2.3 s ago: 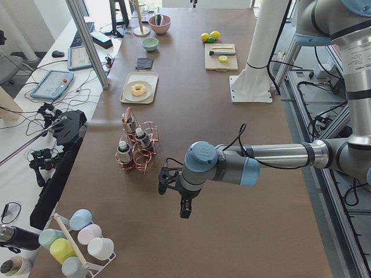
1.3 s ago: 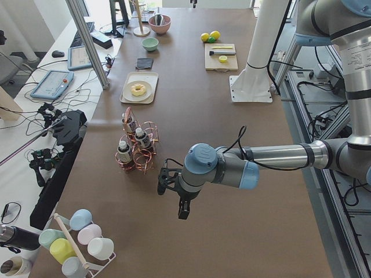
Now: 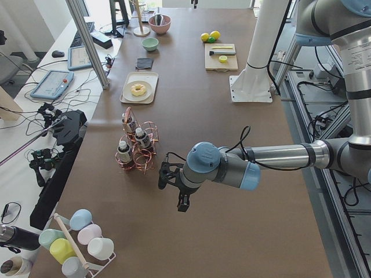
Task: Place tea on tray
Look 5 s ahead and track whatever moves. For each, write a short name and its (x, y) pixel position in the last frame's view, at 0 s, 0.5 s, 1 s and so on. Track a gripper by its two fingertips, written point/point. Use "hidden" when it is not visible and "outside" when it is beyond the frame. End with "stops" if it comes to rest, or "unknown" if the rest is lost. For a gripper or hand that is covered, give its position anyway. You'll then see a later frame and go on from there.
robot's left gripper: (180, 206)/(182, 184) (179, 205)/(182, 183) (180, 204)/(184, 182) (171, 190)/(175, 169) (157, 163)/(161, 144) (147, 148)/(152, 133) (145, 143)/(149, 128) (140, 138)/(145, 125) (136, 138)/(141, 127) (137, 137)/(140, 129) (137, 135)/(139, 130)

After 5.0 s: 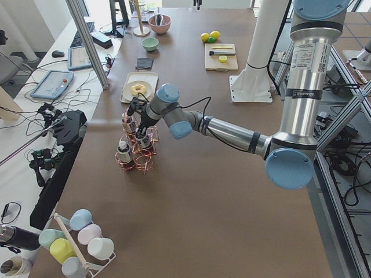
tea bottle with white cap: (144, 141) (144, 132) (151, 117) (161, 100) (171, 82) (179, 75) (186, 73) stops
robot's left gripper: (137, 135)/(139, 130) (137, 122)/(139, 117) (136, 109)/(138, 104) (149, 93)/(151, 88) (165, 69)/(166, 65) (180, 62)/(180, 58) (185, 62)/(185, 59) (186, 65)/(187, 62) (186, 66)/(186, 63) stops

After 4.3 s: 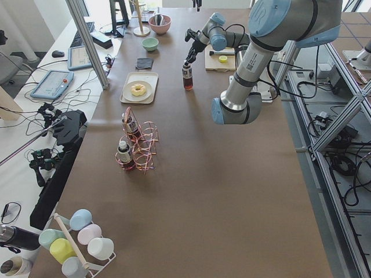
robot's left gripper: (185, 66)/(185, 63) (184, 66)/(184, 63) (184, 68)/(185, 61) (179, 66)/(181, 57) (168, 77)/(172, 68) (161, 101)/(167, 91) (162, 114)/(169, 102) (165, 118)/(172, 106) (167, 120)/(174, 108) stops
robot's right gripper: (197, 13)/(193, 9) (197, 13)/(193, 9) (197, 13)/(193, 9) (190, 14)/(187, 10) (183, 22)/(181, 19) (186, 40)/(183, 37) (191, 55)/(187, 49) (191, 59)/(187, 53) (186, 62)/(182, 56) (185, 64)/(181, 58) (185, 64)/(181, 59)

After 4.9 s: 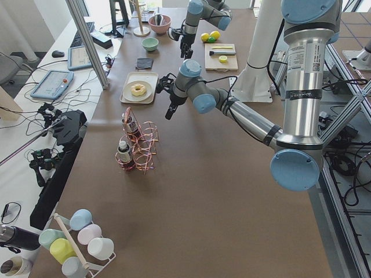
tea bottle with white cap: hidden hidden hidden hidden (170, 64) (157, 63) (146, 65) (143, 66) stops
robot's left gripper: (168, 119)/(175, 107) (168, 119)/(175, 107) (168, 119)/(175, 107) (168, 119)/(175, 107) (172, 124)/(178, 110) (177, 145)/(185, 129) (178, 148)/(186, 132) (178, 148)/(186, 132) (178, 149)/(186, 132) (178, 149)/(186, 133) (177, 155)/(184, 138)
robot's right gripper: (185, 64)/(181, 59) (185, 65)/(182, 60) (186, 65)/(183, 61) (184, 63)/(182, 61) (175, 55)/(174, 53) (156, 51)/(155, 48) (142, 54)/(141, 51) (140, 55)/(139, 52) (140, 56)/(140, 53) (141, 57)/(140, 53) (141, 53)/(139, 46)

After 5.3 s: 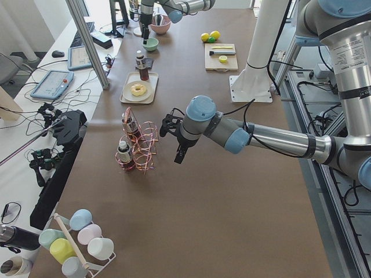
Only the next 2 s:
robot's left gripper: (177, 160)/(184, 143) (180, 169)/(185, 152) (184, 183)/(190, 165) (186, 192)/(192, 172) (185, 197)/(191, 176)
robot's right gripper: (144, 45)/(142, 39) (160, 27)/(157, 22) (178, 20)/(174, 15) (188, 9)/(185, 5) (192, 7)/(189, 2)

